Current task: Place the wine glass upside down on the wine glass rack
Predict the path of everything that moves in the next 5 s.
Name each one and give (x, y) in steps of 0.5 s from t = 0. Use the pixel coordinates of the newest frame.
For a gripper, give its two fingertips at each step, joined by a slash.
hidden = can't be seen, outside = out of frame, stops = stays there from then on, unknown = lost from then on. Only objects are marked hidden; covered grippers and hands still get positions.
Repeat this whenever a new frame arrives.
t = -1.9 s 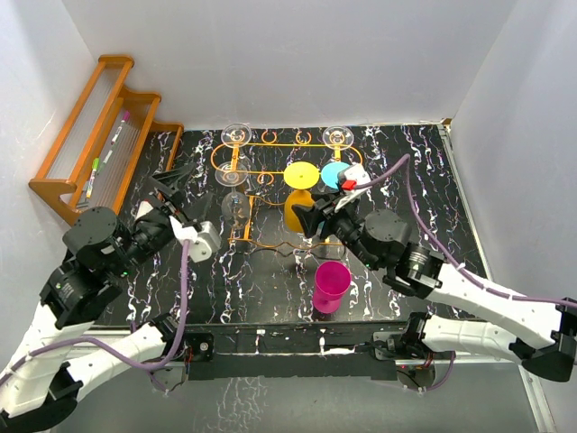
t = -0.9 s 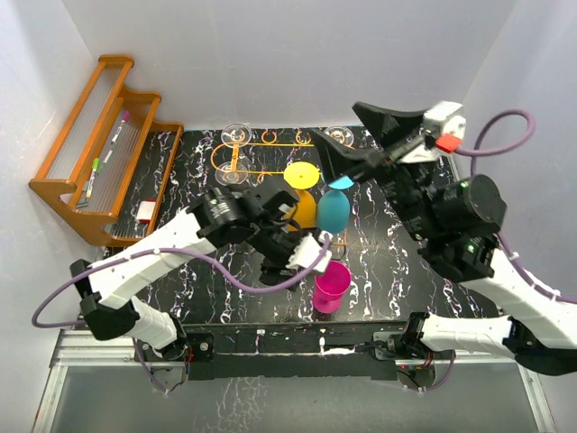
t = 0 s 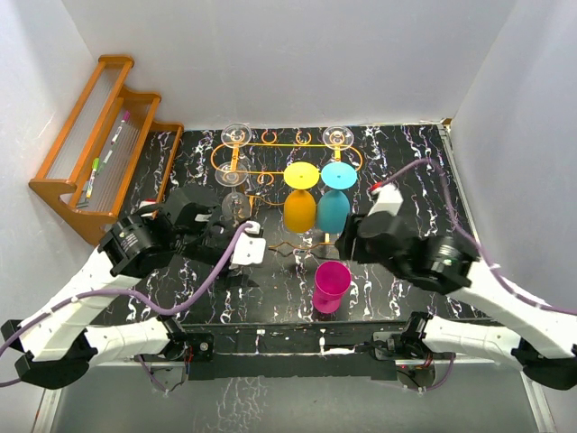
pink wine glass: (331, 286) (326, 282) (324, 273) (297, 196) (285, 127) (309, 119) (304, 125) (296, 131) (291, 141) (292, 148) (303, 141)
robot's left gripper: (266, 254)/(260, 285) (254, 256)/(249, 288) (256, 261)/(250, 293) (186, 121)/(208, 172) (224, 81)/(243, 97) (243, 77)/(256, 94) (259, 92)/(262, 98) (262, 101)/(263, 106) (258, 109)/(259, 111) (256, 108)/(256, 110) (253, 102)/(259, 119)
robot's right gripper: (338, 241)/(357, 241) (343, 269)/(350, 270) (346, 257)/(348, 257) (321, 192)/(323, 191) (315, 122)/(318, 120) (357, 122)/(360, 120) (336, 131)/(339, 129) (330, 134)/(333, 131) (323, 143)/(326, 141) (317, 146)/(321, 143) (333, 136)/(336, 134)

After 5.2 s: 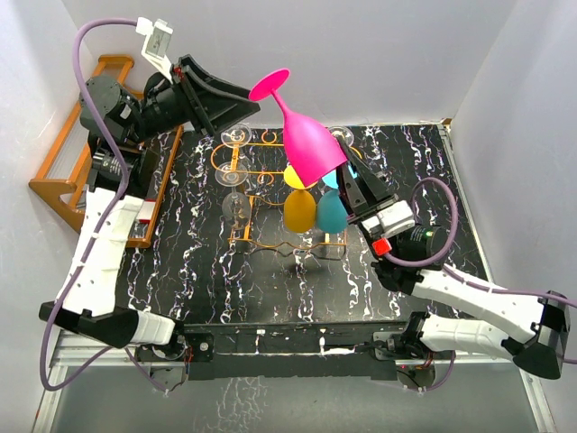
pink wine glass: (307, 138) (308, 122) (327, 109) (290, 106) (280, 107) (272, 102) (270, 99) (267, 107) (257, 116) (244, 131) (227, 201)
robot's left gripper: (257, 97)/(260, 105) (261, 84)/(262, 85) (264, 83)/(264, 83) (266, 72)/(265, 70) (268, 68)/(267, 66) (270, 69)/(269, 68) (269, 65)/(269, 64) (272, 67)/(271, 68) (270, 61)/(269, 63) (262, 97)/(262, 100) (241, 188)/(242, 192)
robot's right gripper: (335, 137)/(339, 136) (337, 131)/(340, 130) (361, 123)/(365, 122) (315, 116)/(319, 115) (304, 118)/(307, 117) (296, 113)/(300, 112) (297, 108)/(300, 107) (275, 128)/(293, 117) (253, 150)/(271, 132) (299, 174)/(331, 138) (329, 182)/(363, 147)

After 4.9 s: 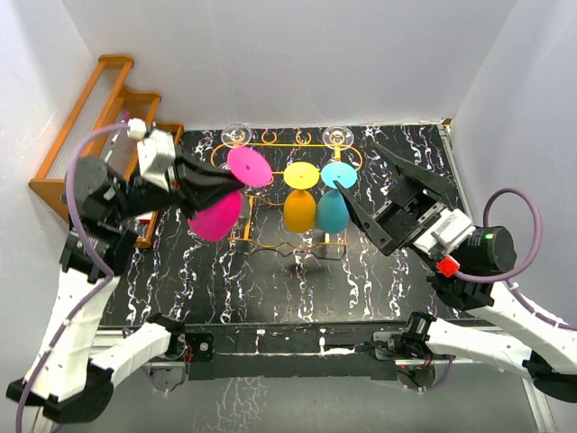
pink wine glass: (226, 198) (233, 222) (255, 227) (253, 217) (253, 216) (258, 209) (260, 207) (259, 209) (262, 207) (263, 203) (267, 200)
robot's left gripper: (243, 176)/(244, 180) (242, 204)/(244, 207) (266, 214)/(267, 217) (260, 200)/(263, 203) (260, 202)/(262, 205) (265, 190)/(267, 192) (265, 188)/(268, 190) (264, 191)/(267, 193) (265, 189)/(267, 191) (266, 185)/(269, 187) (266, 184)/(273, 188)
robot's right gripper: (333, 179)/(368, 144) (337, 188)/(368, 155) (334, 185)/(363, 153) (329, 182)/(359, 151) (332, 180)/(362, 149) (340, 182)/(371, 151) (343, 183)/(374, 153) (334, 184)/(364, 153) (338, 186)/(368, 156) stops

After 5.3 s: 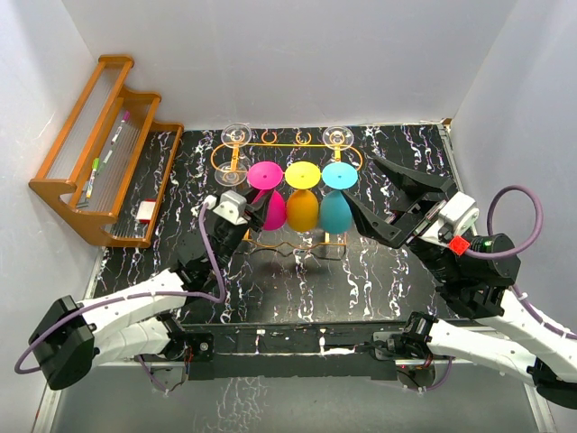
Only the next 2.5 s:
robot's left gripper: (264, 183)/(273, 188) (260, 195)/(269, 202) (263, 229)/(267, 236) (182, 114)/(195, 122) (188, 14)/(224, 32) (168, 87)/(198, 93)
robot's right gripper: (340, 187)/(370, 157) (333, 186)/(362, 155) (336, 176)/(367, 148) (328, 159)/(372, 132) (320, 45)/(368, 27) (383, 116)/(414, 126)

